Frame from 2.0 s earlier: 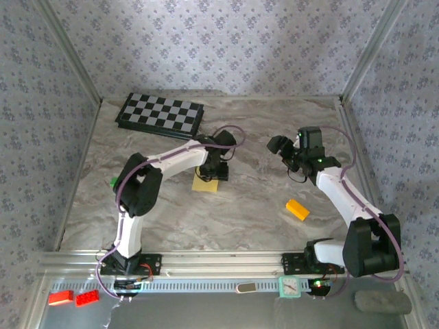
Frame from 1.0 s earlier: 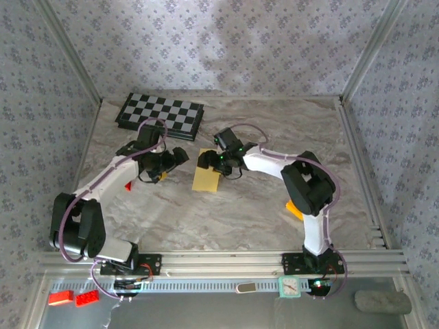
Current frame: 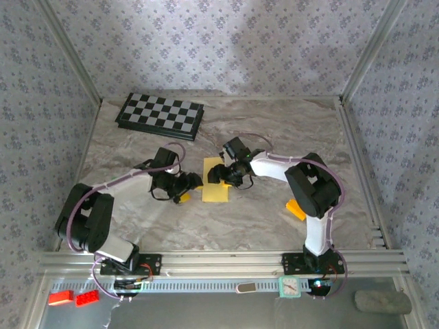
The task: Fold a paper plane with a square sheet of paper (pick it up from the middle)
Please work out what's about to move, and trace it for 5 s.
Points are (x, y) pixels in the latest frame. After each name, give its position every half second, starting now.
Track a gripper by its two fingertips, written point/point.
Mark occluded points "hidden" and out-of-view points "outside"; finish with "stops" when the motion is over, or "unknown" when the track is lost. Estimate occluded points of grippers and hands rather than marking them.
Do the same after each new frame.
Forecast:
robot's left gripper: (190, 197)/(202, 187) (198, 200)/(205, 195) (205, 195)/(210, 191) (207, 185)/(209, 183) (207, 182)/(207, 181) (206, 182)/(206, 181) (205, 181)/(205, 181) (205, 181)/(205, 181) (205, 182)/(205, 182) (204, 183)/(205, 182) (198, 170)/(200, 167)
robot's right gripper: (211, 182)/(223, 184) (211, 182)/(223, 184) (212, 182)/(223, 184) (215, 183)/(223, 185) (216, 184)/(222, 186) (217, 173)/(230, 172) (211, 192)/(222, 180) (206, 198)/(214, 184) (209, 193)/(213, 186) (210, 193)/(211, 192) (207, 198)/(208, 198)

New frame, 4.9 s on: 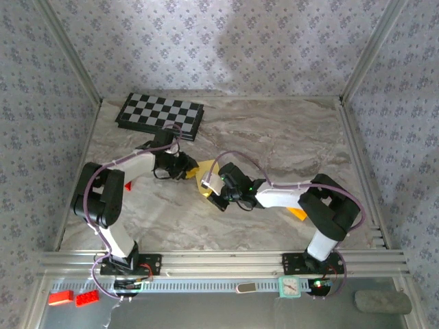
robot's left gripper: (195, 173)/(198, 170) (203, 179)/(205, 177) (203, 180)/(204, 179) (203, 180)/(204, 179) (204, 180)/(205, 179) (204, 180)/(205, 179) (204, 180)/(205, 179) (204, 180)/(205, 179) (194, 170)/(197, 167) (202, 184)/(203, 183) (205, 185)/(205, 185)
robot's right gripper: (208, 197)/(208, 196) (206, 200)/(206, 200) (209, 192)/(209, 192) (213, 191)/(214, 191) stops

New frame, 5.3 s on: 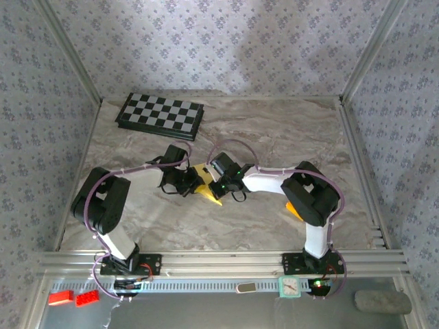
robot's right gripper: (213, 189)/(214, 189) (214, 189)/(214, 189) (213, 189)/(214, 189) (214, 184)/(220, 181) (212, 188)/(216, 187) (211, 199)/(213, 198) (210, 199)/(213, 198) (212, 200)/(215, 199) (214, 201)/(216, 200) (222, 206)/(225, 205) (217, 196)/(219, 196)

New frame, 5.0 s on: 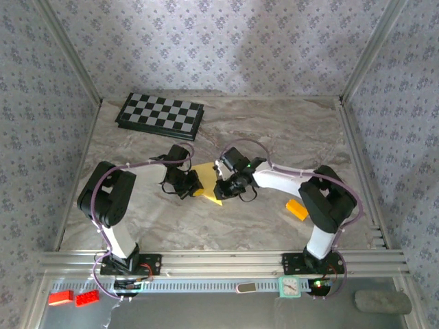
robot's left gripper: (202, 192)/(202, 192) (202, 192)/(202, 192) (202, 192)/(202, 192) (200, 185)/(201, 184) (207, 187)/(207, 187) (208, 193)/(208, 193) (200, 190)/(200, 190) (194, 179)/(194, 179) (202, 189)/(202, 189) stops
robot's right gripper: (217, 197)/(219, 196) (213, 196)/(214, 196) (213, 198)/(214, 198) (214, 198)/(214, 198) (214, 198)/(214, 198) (214, 198)/(215, 198) (215, 199)/(215, 199) (215, 198)/(215, 198) (215, 198)/(215, 198) (209, 191)/(209, 191) (210, 196)/(210, 196)

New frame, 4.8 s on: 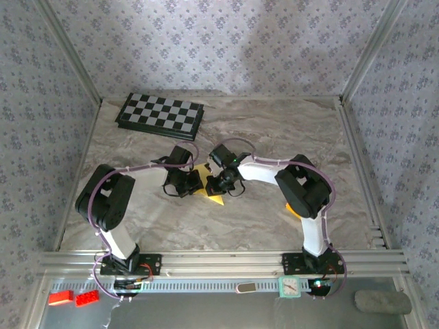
robot's left gripper: (201, 190)/(201, 190) (201, 190)/(201, 190) (201, 189)/(202, 188) (191, 184)/(198, 176) (194, 189)/(202, 180) (195, 191)/(202, 181) (196, 189)/(202, 183) (200, 183)/(205, 178) (201, 186)/(205, 182) (200, 183)/(200, 183) (202, 180)/(203, 179)
robot's right gripper: (209, 194)/(209, 194) (218, 201)/(218, 201) (225, 201)/(225, 201) (215, 190)/(217, 190) (216, 191)/(219, 191) (217, 191)/(219, 191) (217, 190)/(219, 190) (217, 190)/(219, 190) (217, 190)/(219, 190) (219, 181)/(227, 180) (221, 176)/(241, 167)

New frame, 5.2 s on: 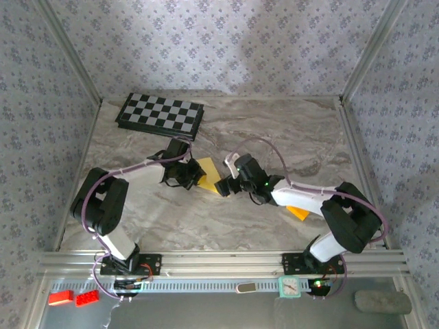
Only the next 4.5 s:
robot's left gripper: (204, 178)/(205, 178) (204, 179)/(205, 178) (204, 180)/(204, 179) (204, 180)/(204, 179) (200, 182)/(203, 177) (190, 179)/(194, 172) (201, 184)/(204, 180) stops
robot's right gripper: (219, 182)/(237, 170) (216, 192)/(224, 182) (215, 189)/(220, 183) (215, 189)/(219, 184) (217, 187)/(218, 185) (217, 186)/(218, 186) (218, 186)/(218, 185) stops

